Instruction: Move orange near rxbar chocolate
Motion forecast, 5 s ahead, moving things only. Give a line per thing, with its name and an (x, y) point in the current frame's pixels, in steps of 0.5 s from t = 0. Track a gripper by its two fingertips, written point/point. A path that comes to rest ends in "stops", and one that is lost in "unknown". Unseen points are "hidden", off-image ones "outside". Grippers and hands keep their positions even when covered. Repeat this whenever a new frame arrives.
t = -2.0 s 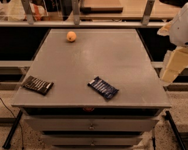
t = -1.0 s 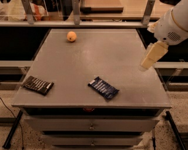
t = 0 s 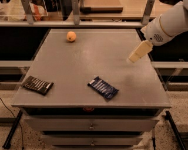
robot gripper: (129, 62)/(142, 30) (118, 54)/(131, 24) (106, 47)/(117, 18) (95, 45)/(102, 16) (85, 46)/(91, 17) (81, 46)/(90, 19) (80, 47)/(90, 22) (75, 46)/(87, 22) (70, 45)/(83, 23) (67, 44)/(80, 24) (64, 44)/(78, 25)

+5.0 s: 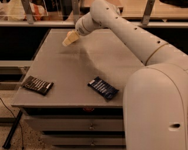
orange: (71, 37) (71, 37) (71, 37) (72, 36) (73, 35) (74, 33) (71, 33) (63, 37) (55, 42) (54, 46) (53, 49)
robot gripper: (64, 44)/(78, 25) (63, 45)/(76, 26) (63, 45)/(75, 28) (65, 43)/(74, 29) (69, 39)/(74, 32) (70, 37)/(75, 30) (67, 38)/(72, 30) (61, 44)/(64, 33) (55, 50)/(57, 37) (54, 53)/(55, 40) (53, 57)/(54, 43)

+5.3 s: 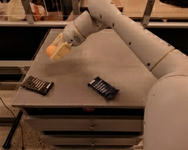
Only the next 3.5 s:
orange: (52, 52) (50, 58) (49, 64) (48, 67) (47, 69) (47, 71) stops
robot gripper: (52, 59)/(53, 45) (51, 65)/(51, 51) (51, 71)/(49, 57) (50, 74)/(47, 61) (50, 76)/(46, 63) (50, 77)/(45, 64) stops

